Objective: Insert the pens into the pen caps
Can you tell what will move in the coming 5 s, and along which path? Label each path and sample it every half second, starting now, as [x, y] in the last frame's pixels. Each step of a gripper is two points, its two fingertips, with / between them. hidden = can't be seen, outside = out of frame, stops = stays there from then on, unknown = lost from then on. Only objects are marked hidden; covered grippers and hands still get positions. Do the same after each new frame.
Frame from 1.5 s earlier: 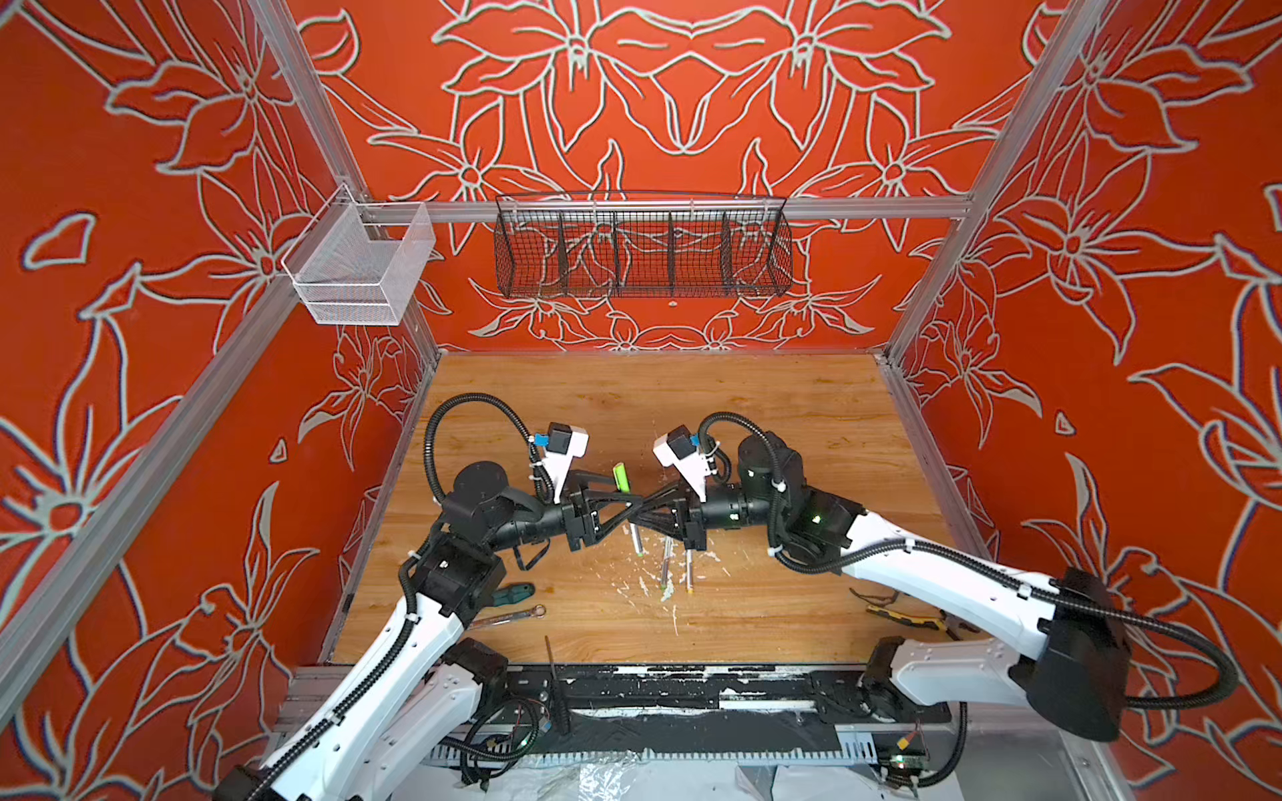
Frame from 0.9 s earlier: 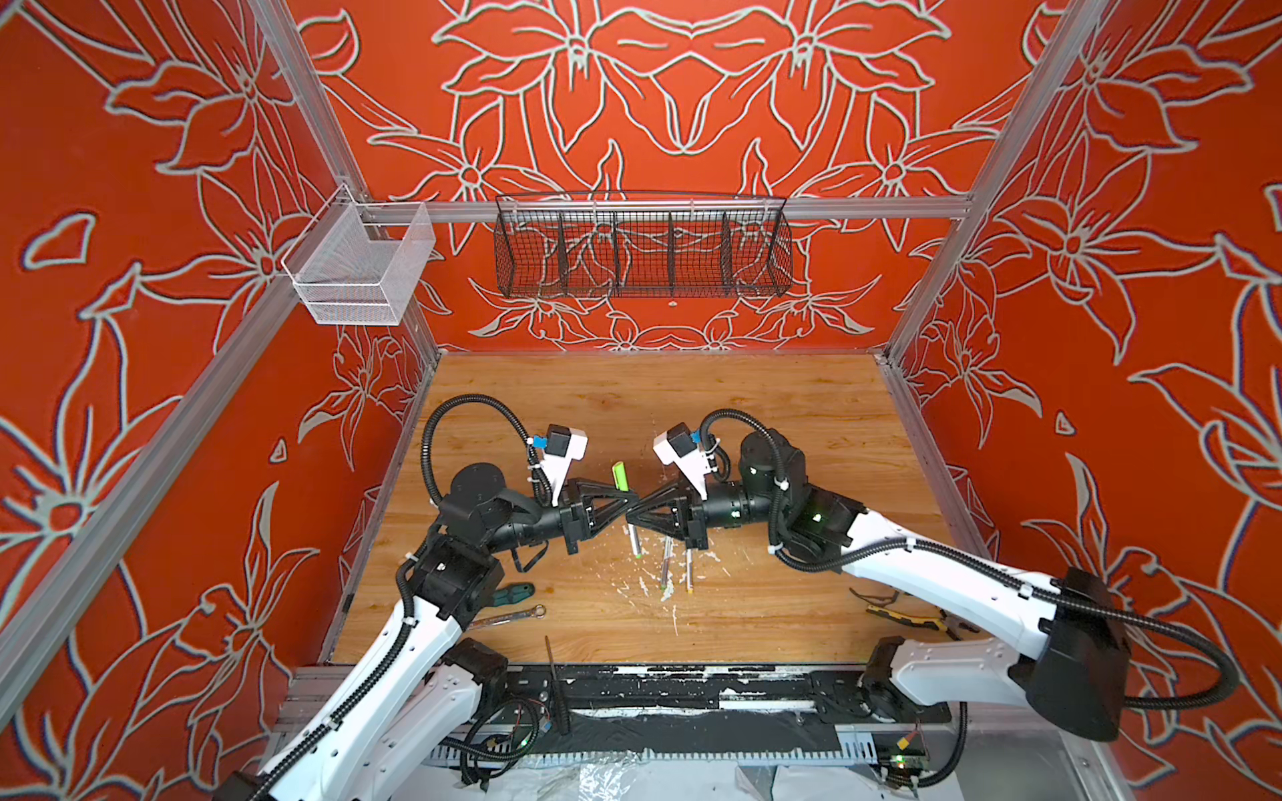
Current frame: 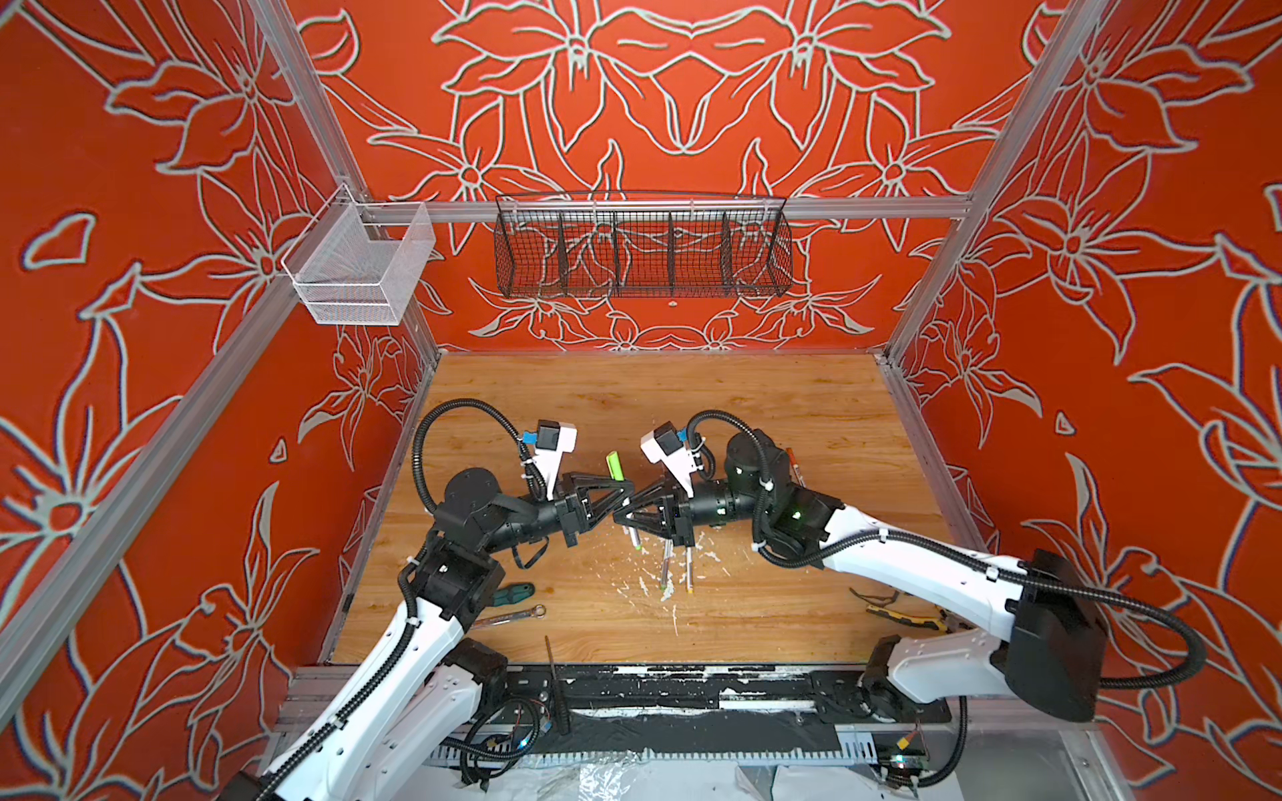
green pen cap: [615, 467] [616, 475] [617, 484] [617, 489] [618, 490] [618, 483] [620, 473] [632, 452] [689, 446] hidden hidden
white pen: [627, 511] [629, 518] [632, 526] [633, 531] [636, 529] [636, 522] [636, 512] [643, 495] [697, 489] [771, 487] [799, 483]
left gripper: [625, 483]/[625, 491] [625, 480]/[625, 488] [625, 478]/[625, 486] [625, 477]/[625, 485] [625, 477]/[625, 485] [625, 469]/[625, 477] [629, 459]/[629, 467] [628, 459]/[636, 480] [613, 460]/[625, 493] [603, 469]/[614, 507] [601, 480]/[615, 516]
right gripper: [619, 511]/[613, 521] [618, 518]/[615, 528] [617, 526]/[616, 535] [617, 531]/[617, 539] [620, 528]/[621, 536] [618, 520]/[619, 528] [618, 510]/[618, 518] [627, 493]/[628, 501] [684, 485]/[685, 493] [748, 483]/[758, 485] [774, 482]/[789, 480]

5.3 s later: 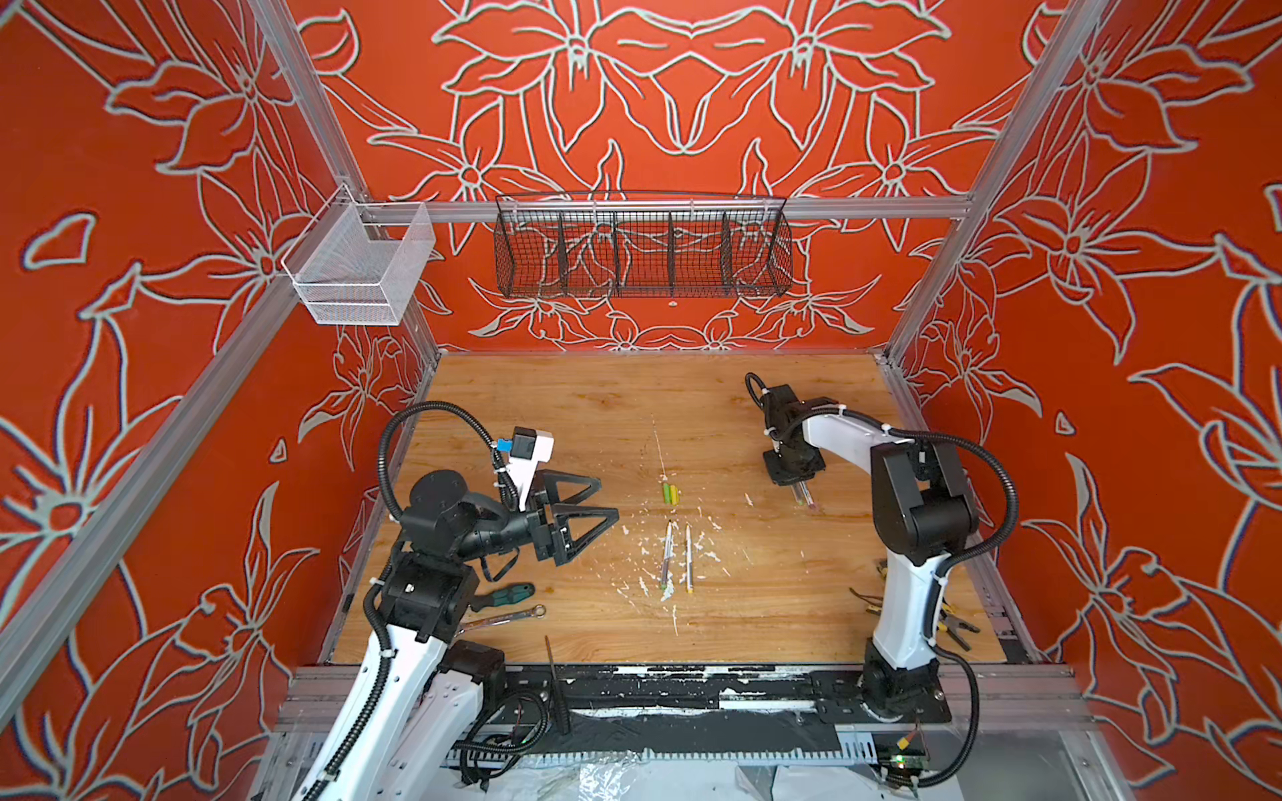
right gripper: [779, 483]/[795, 481] [775, 481]/[809, 473] [717, 495]/[731, 519] [696, 495]/[711, 511] [675, 495]/[691, 504] [665, 495]/[681, 501] stops

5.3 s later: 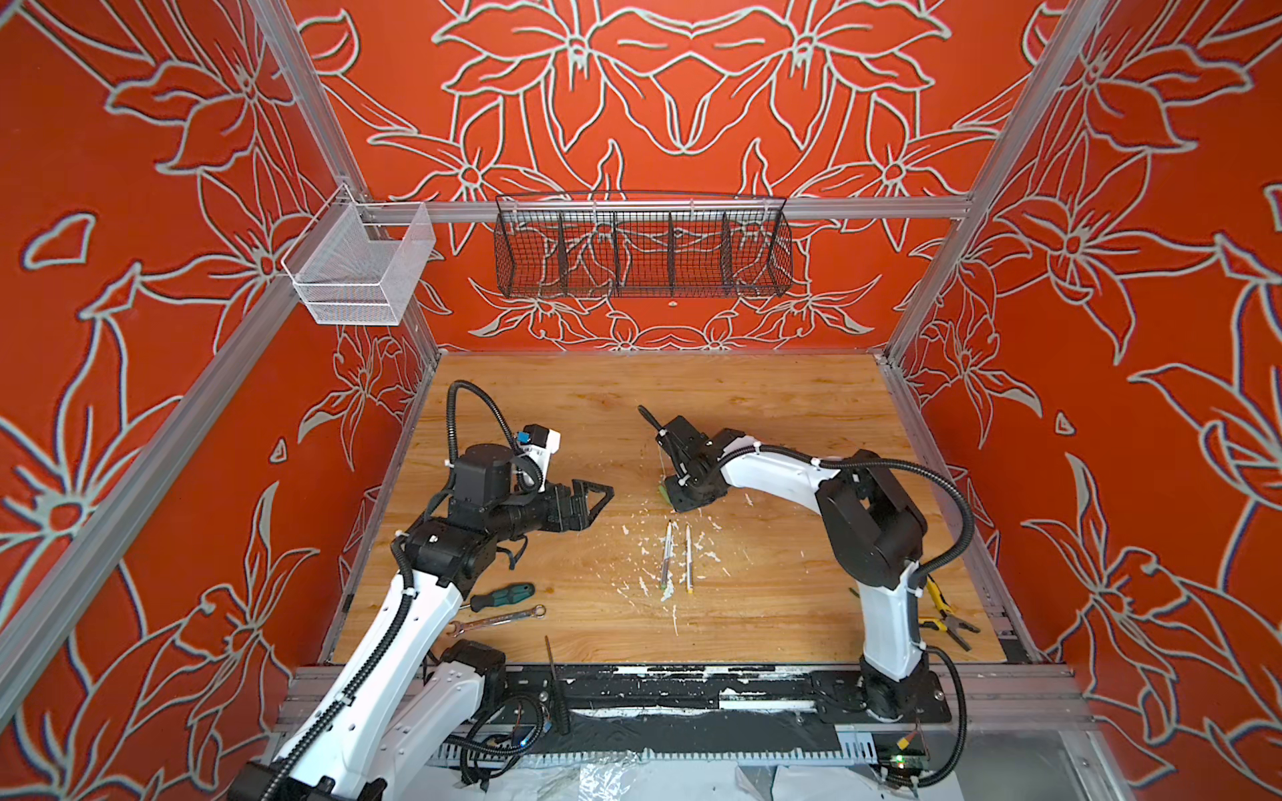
left gripper: [613, 489]/[613, 495] [633, 495]/[633, 501] [641, 494]/[641, 500] [643, 490]/[643, 496] [639, 486]/[639, 492] [638, 486]/[638, 492] [638, 489]/[638, 495] [636, 490]/[636, 496] [633, 486]/[633, 492] [620, 488]/[620, 494] [604, 500]/[604, 506]
right gripper: [673, 507]/[681, 509] [683, 513]/[689, 517] [660, 504]/[664, 510] [645, 502]/[648, 508] [638, 498]/[640, 504] [635, 499]/[637, 505] [633, 501]/[635, 507] [635, 504]/[637, 510] [646, 537]/[648, 543] [659, 582]/[661, 588] outside

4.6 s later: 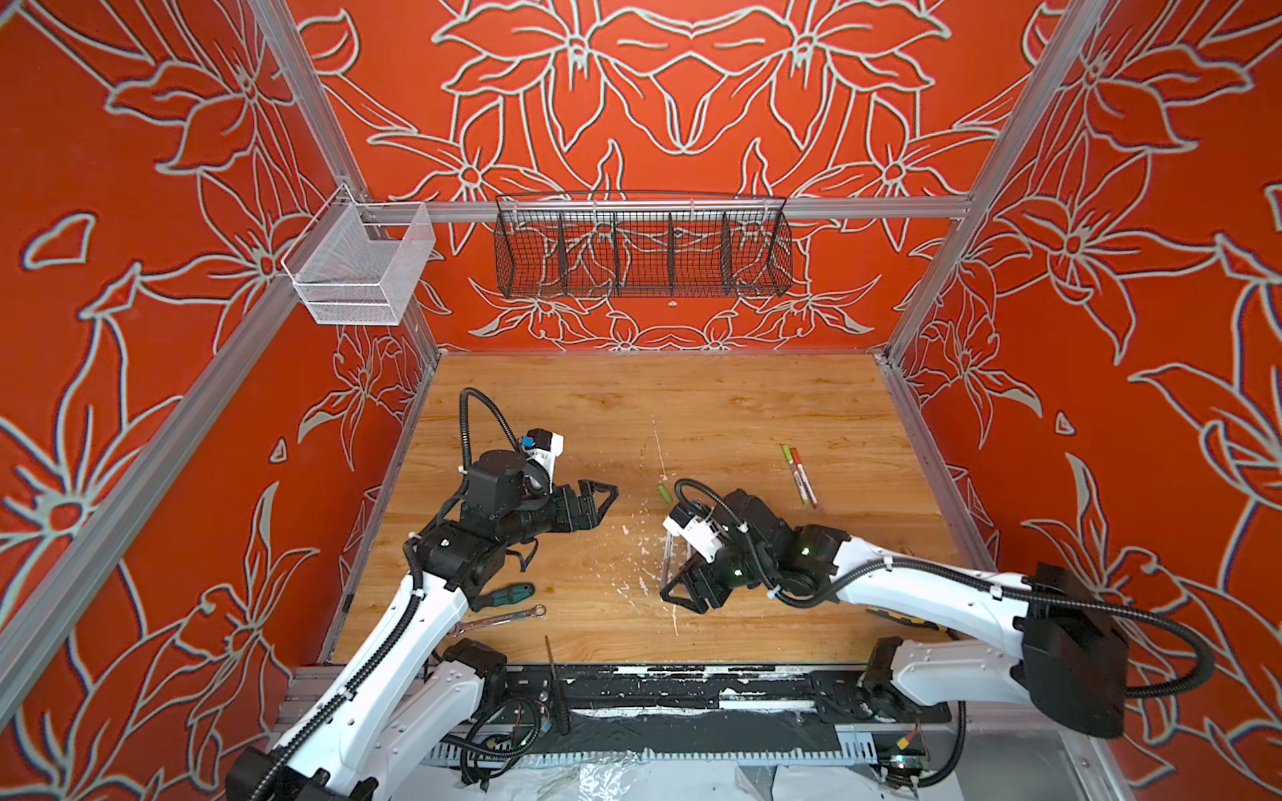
left gripper: [617, 489]/[617, 495] [601, 503]/[601, 509] [593, 510]/[593, 516] [589, 510]/[589, 517] [587, 510]/[587, 517] stops

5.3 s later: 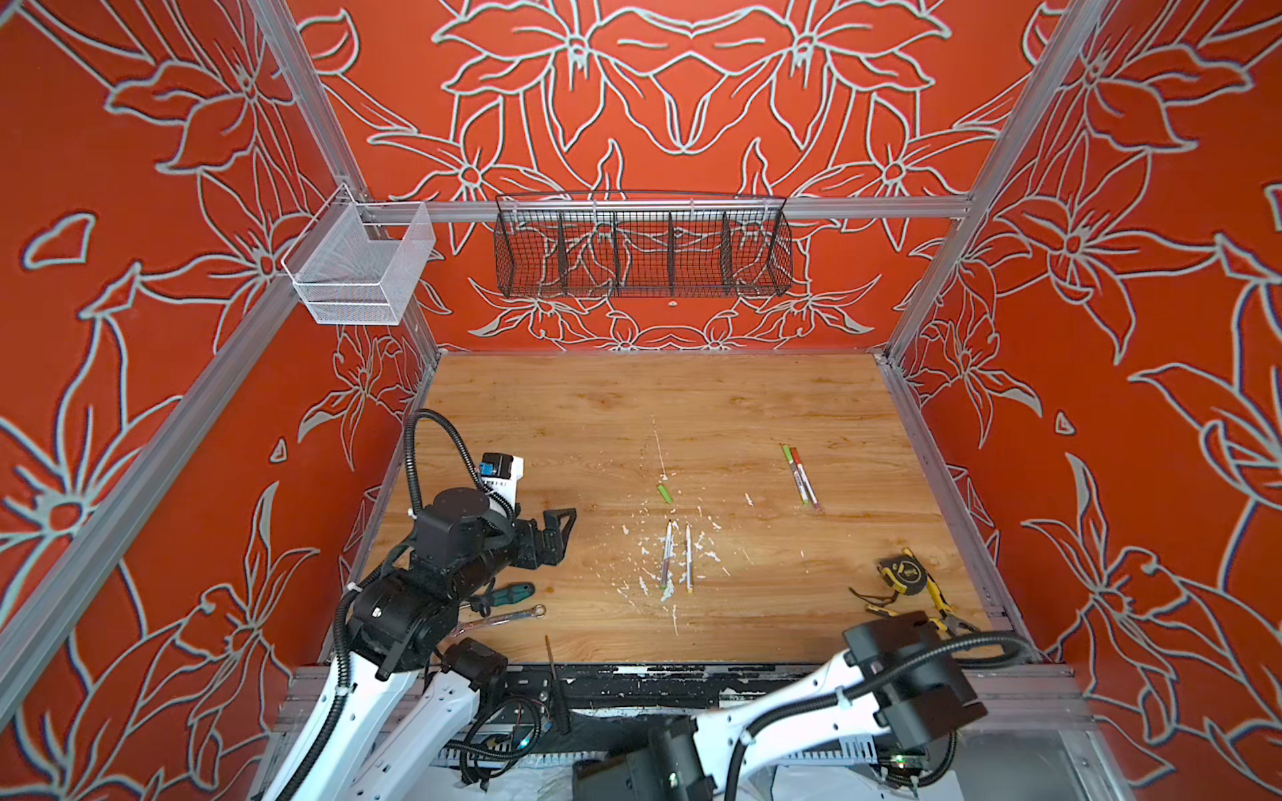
left gripper: [575, 509]/[575, 517] [573, 507]/[573, 515] [609, 517]/[609, 523] [616, 508]/[616, 514] stops
right gripper: outside [663, 635]/[669, 641] [687, 553]/[693, 559] [683, 517]/[689, 522] [680, 493]/[686, 497] [684, 484]/[690, 488] [688, 484]/[694, 488] [689, 485]/[695, 489] [689, 485]/[695, 489] [689, 485]/[697, 491] [687, 470]/[698, 479]

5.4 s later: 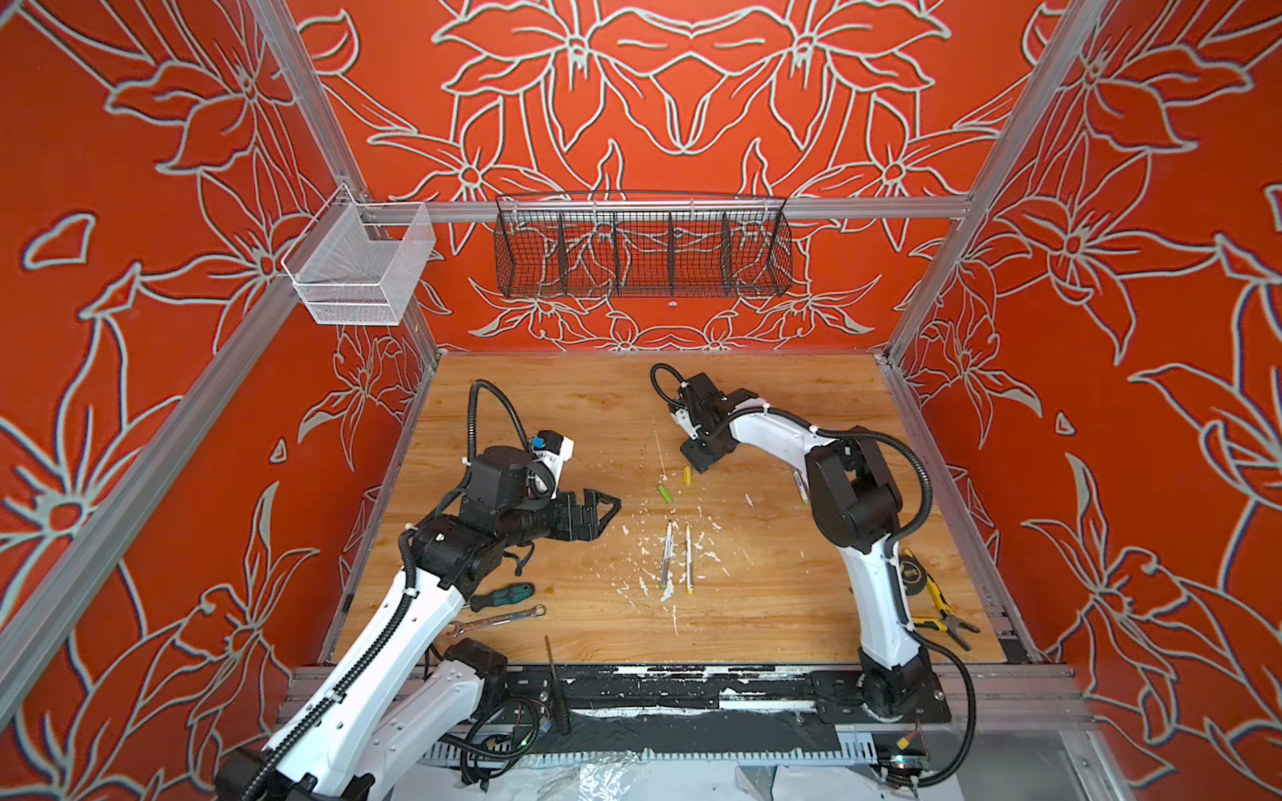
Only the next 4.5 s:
yellow pen cap: [687, 477] [687, 477] [687, 477] hidden hidden hidden hidden [647, 485] [623, 499] [614, 487]
right gripper: [685, 459]/[699, 471] [686, 461]/[699, 469] [686, 466]/[698, 472] [684, 471]/[696, 476] [683, 476]/[694, 481] [682, 479]/[690, 483] [670, 483]/[676, 488] [650, 493]/[653, 499] [627, 509]/[629, 517] [619, 501]/[621, 510]

